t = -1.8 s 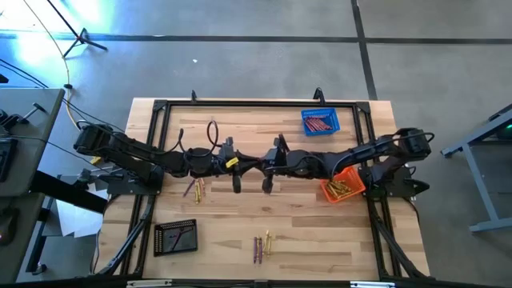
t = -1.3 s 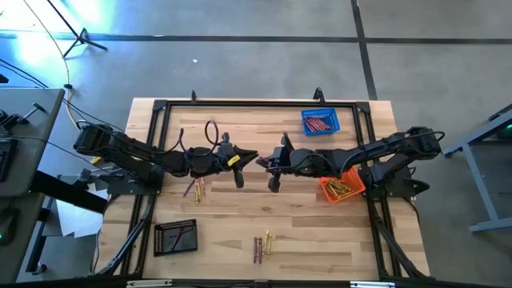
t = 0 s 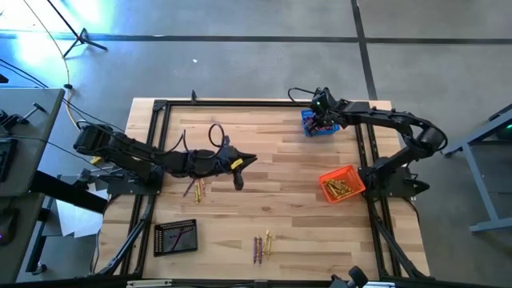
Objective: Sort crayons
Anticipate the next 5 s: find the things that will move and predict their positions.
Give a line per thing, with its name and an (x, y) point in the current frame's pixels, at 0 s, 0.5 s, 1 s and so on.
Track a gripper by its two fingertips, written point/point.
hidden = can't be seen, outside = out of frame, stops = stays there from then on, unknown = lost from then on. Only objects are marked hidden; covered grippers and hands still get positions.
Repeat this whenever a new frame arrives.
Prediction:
robot's left gripper: (257, 157)/(257, 158) (254, 156)/(254, 158) (221, 170)/(221, 171) (186, 181)/(187, 182) (187, 190)/(188, 191) (190, 195)/(191, 196) (208, 186)/(209, 187) (190, 189)/(194, 191) (184, 190)/(189, 193) (185, 190)/(186, 190) (188, 187)/(188, 187)
robot's right gripper: (314, 121)/(314, 121) (311, 122)/(315, 120) (299, 123)/(303, 120) (280, 147)/(282, 142) stops

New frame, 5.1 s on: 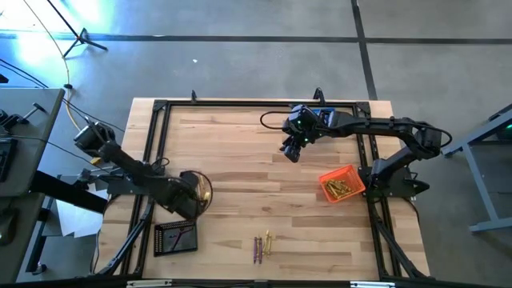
yellow crayon: hidden (196, 195) (196, 195) (196, 195) hidden hidden hidden hidden hidden (218, 171) (219, 162)
yellow crayon: (202, 179) (202, 179) (202, 179) (202, 179) hidden (202, 179) (210, 177) (220, 175) (232, 172) (251, 167) (266, 161)
yellow crayon: hidden (198, 190) (198, 190) (198, 190) hidden hidden hidden hidden (216, 190) (223, 190) (228, 190)
pink crayon: (203, 188) (203, 188) (203, 188) (203, 188) hidden hidden hidden hidden (222, 184) (233, 182) (244, 180)
robot's left gripper: (192, 192)/(192, 192) (177, 229)/(177, 229) (176, 237)/(179, 239) (191, 192)/(194, 194) (195, 184)/(198, 185) (195, 193)/(198, 194) (194, 196)/(198, 197) (194, 196)/(194, 196) (198, 192)/(198, 192) (217, 174)/(217, 174) (218, 159)/(218, 159)
robot's right gripper: (281, 149)/(283, 145) (281, 149)/(283, 145) (281, 149)/(283, 145) (281, 149)/(283, 145) (281, 149)/(283, 145) (281, 149)/(283, 145) (281, 149)/(283, 145) (281, 149)/(283, 145) (281, 149)/(283, 145) (277, 146)/(279, 142) (274, 140)/(276, 136)

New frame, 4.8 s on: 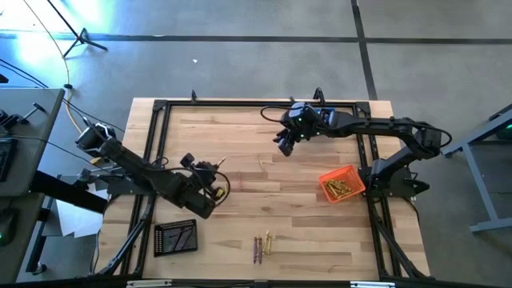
yellow crayon: (219, 164) (218, 158) (232, 177) (252, 171) (258, 147) (253, 140) (253, 140) (256, 142) hidden hidden hidden
yellow crayon: (261, 163) (275, 158) hidden hidden hidden hidden hidden hidden hidden hidden hidden
yellow crayon: (226, 190) (231, 190) (236, 189) stops
pink crayon: (240, 181) (249, 179) (258, 178) (265, 177) (271, 176) (276, 176) (280, 175) stops
robot's left gripper: (218, 166)/(218, 166) (217, 156)/(217, 156) (232, 173)/(232, 173) (254, 182)/(254, 182) (259, 142)/(259, 142) (253, 140)/(253, 140) (253, 140)/(253, 140) (257, 144)/(257, 144) (255, 142)/(255, 142) (244, 136)/(246, 139) (238, 136)/(241, 139)
robot's right gripper: (274, 140)/(276, 136) (272, 140)/(275, 137) (271, 152)/(274, 149) (275, 172)/(278, 167) (270, 152)/(273, 146) (258, 139)/(259, 132) (257, 145)/(258, 138) (252, 146)/(253, 139) (252, 142)/(252, 141) (290, 139)/(291, 138) (331, 169)/(332, 169)

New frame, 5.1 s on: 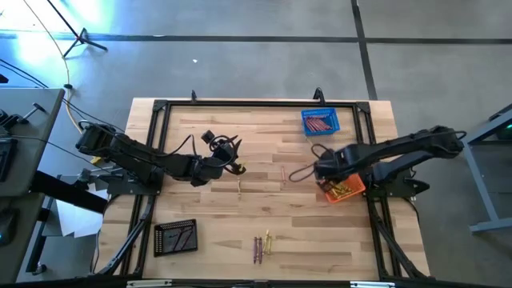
robot's left gripper: (238, 136)/(241, 139) (238, 136)/(241, 139) (238, 134)/(240, 136) (237, 134)/(240, 137) (237, 134)/(240, 137) (236, 134)/(238, 136) (235, 133)/(237, 136) (235, 133)/(237, 136) (235, 133)/(237, 136) (238, 151)/(240, 154) (239, 161)/(240, 164)
robot's right gripper: (333, 176)/(334, 175) (331, 174)/(336, 170) (312, 150)/(317, 146) (310, 148)/(315, 145) (310, 152)/(313, 149) (312, 156)/(313, 156) (316, 180)/(316, 180) (347, 181)/(347, 181) (328, 184)/(330, 181) (296, 181)/(298, 178) (285, 175)/(287, 172)

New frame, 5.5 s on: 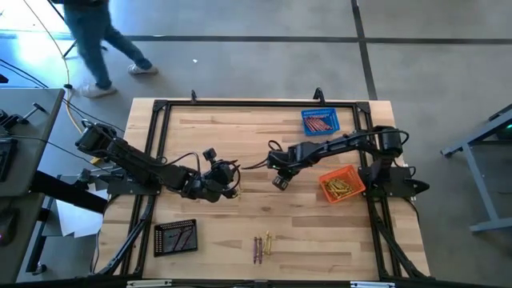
robot's left gripper: (238, 162)/(240, 165) (238, 162)/(240, 165) (238, 161)/(239, 164) (237, 152)/(239, 155) (237, 150)/(239, 153) (237, 150)/(239, 153) (235, 158)/(237, 160) (237, 165)/(239, 168) (238, 176)/(241, 178) (234, 183)/(241, 185) (236, 186)/(243, 189)
robot's right gripper: (283, 174)/(286, 171) (287, 173)/(287, 172) (283, 169)/(283, 169) (298, 129)/(298, 129) (324, 108)/(325, 108) (318, 113)/(322, 111) (296, 140)/(298, 136) (293, 148)/(295, 143) stops

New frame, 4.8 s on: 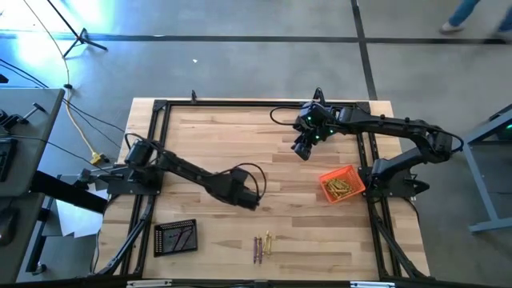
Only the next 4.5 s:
yellow crayon: hidden hidden hidden hidden (302, 182) (311, 180) (324, 179) (336, 178) (338, 183) (338, 185)
robot's left gripper: (235, 185)/(242, 189) (236, 185)/(243, 188) (237, 186)/(241, 188) (249, 185)/(249, 186) (293, 183)/(293, 183) (313, 178)/(313, 178) (329, 178)/(329, 179) (335, 178)/(336, 178) (335, 175)/(335, 180) (315, 185)/(316, 190)

